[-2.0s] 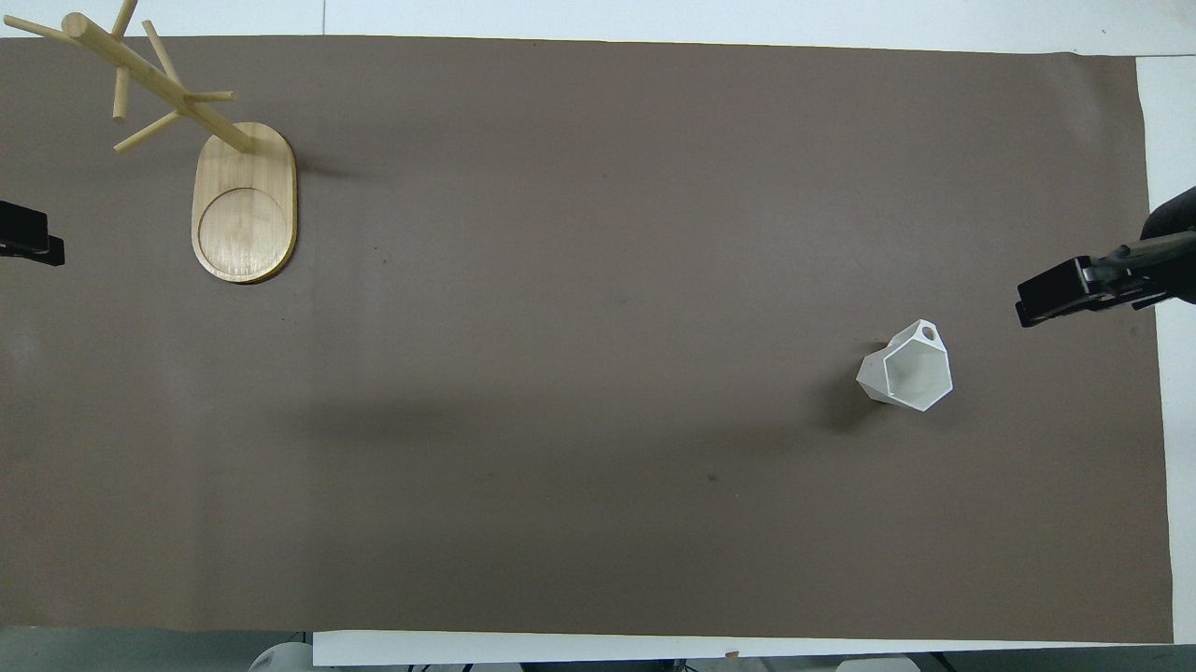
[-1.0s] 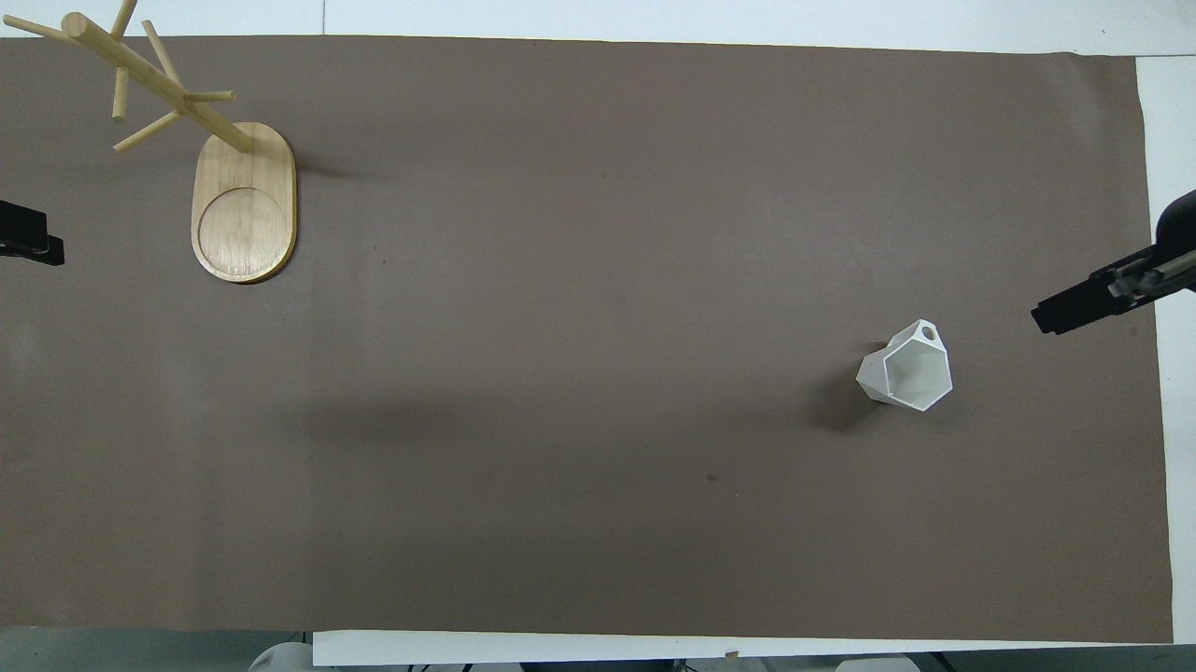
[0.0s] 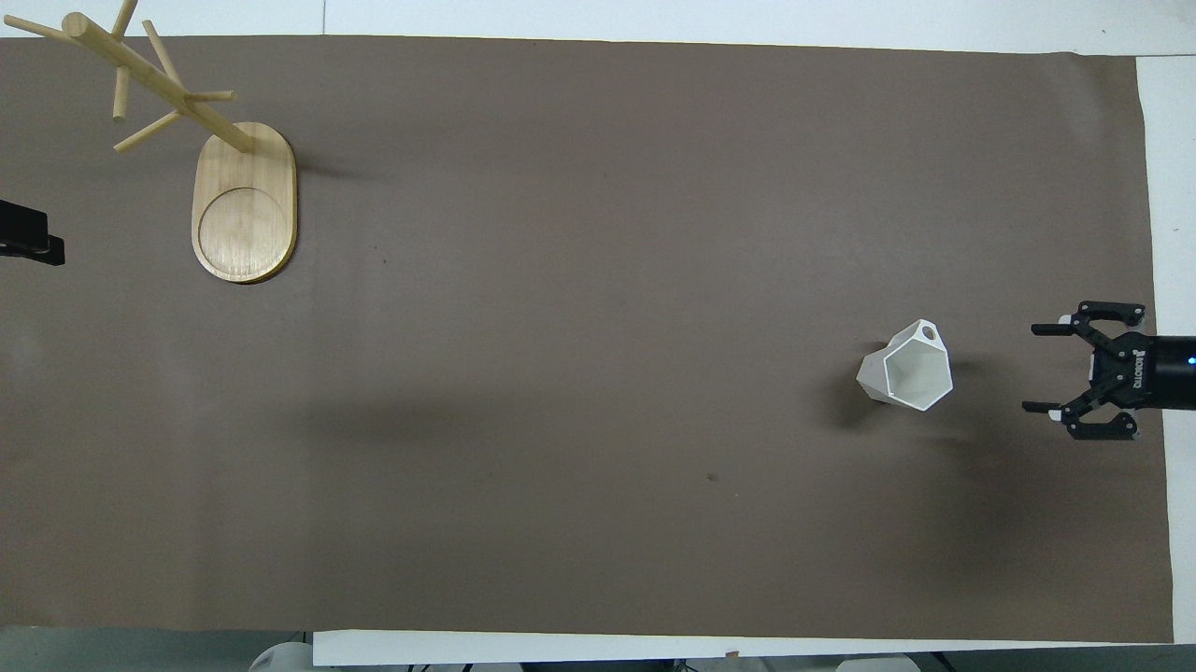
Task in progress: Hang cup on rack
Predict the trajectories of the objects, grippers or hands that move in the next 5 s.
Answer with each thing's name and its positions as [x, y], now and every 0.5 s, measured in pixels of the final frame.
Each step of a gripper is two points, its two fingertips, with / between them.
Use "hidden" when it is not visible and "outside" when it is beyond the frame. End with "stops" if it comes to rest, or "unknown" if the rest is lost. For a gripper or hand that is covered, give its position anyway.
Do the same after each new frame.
white faceted cup: [906, 368] [906, 368] [906, 368] [906, 367] [903, 364] [897, 357] [853, 335] [735, 279] [668, 264] [634, 261] [634, 258]
robot's left gripper: [45, 251]/outside [45, 251]/outside [45, 251]/outside [45, 251]/outside [45, 251]/outside [46, 251]/outside [166, 243]/[55, 251] [415, 203]/[321, 229] [592, 236]/[505, 272] [618, 262]/[535, 298] [625, 283]/[577, 304]
robot's right gripper: [1036, 330]/[1027, 400] [972, 353]/[962, 418] [945, 347]/[935, 413] [929, 345]/[920, 411] [903, 334]/[891, 400] [880, 335]/[870, 400] [831, 318]/[828, 375] [713, 255]/[707, 318] [626, 257]/[614, 319] [624, 245]/[611, 309] [623, 241]/[608, 304]

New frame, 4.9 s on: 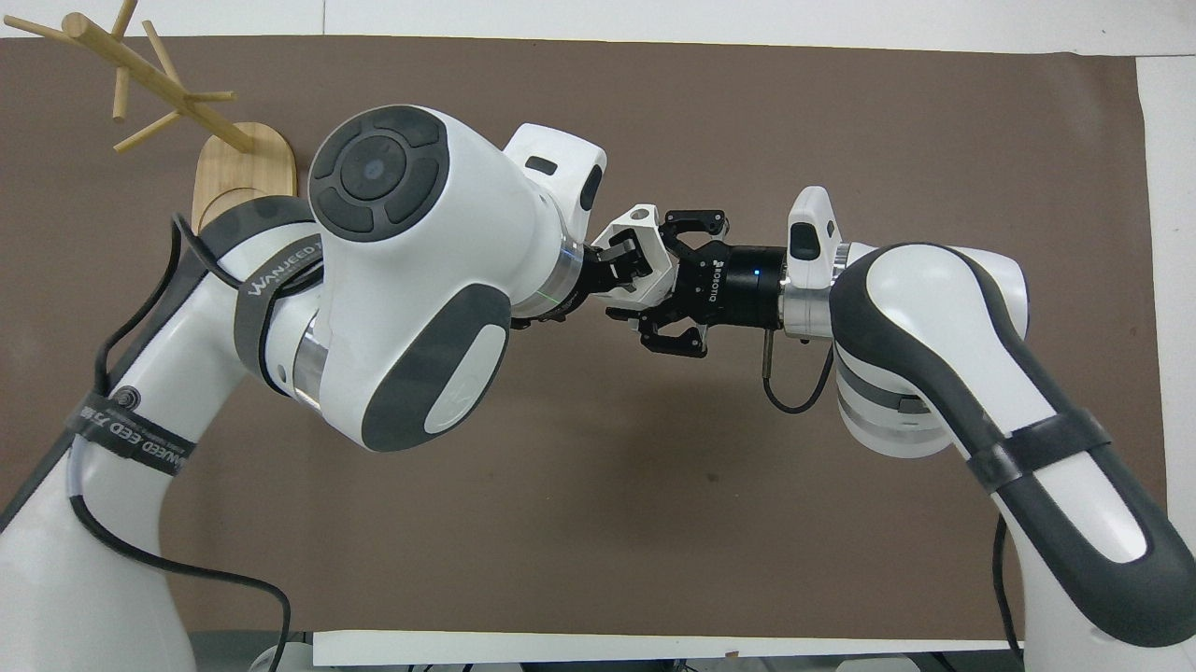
white faceted cup: [634, 259] [634, 254] [613, 244] [562, 208] [418, 119] [315, 116] [283, 128] [259, 133] [239, 110] [233, 125] [233, 131]
robot's left gripper: [624, 277]/[556, 307] [606, 280]/[596, 284] [596, 269]/[590, 272] [547, 239]/[544, 240] [365, 137]/[362, 140] [276, 144]/[275, 148] [263, 163]/[261, 166] [234, 163]/[232, 166] [209, 155]/[200, 169] [190, 155]/[144, 207] [115, 180]/[51, 237]
robot's right gripper: [624, 243]/[610, 307] [622, 237]/[607, 300] [620, 231]/[603, 296] [644, 224]/[628, 302] [831, 213]/[829, 294] [1027, 212]/[981, 284] [1169, 256]/[1066, 291] [1170, 272]/[1060, 296] [1175, 281]/[1063, 300] stops

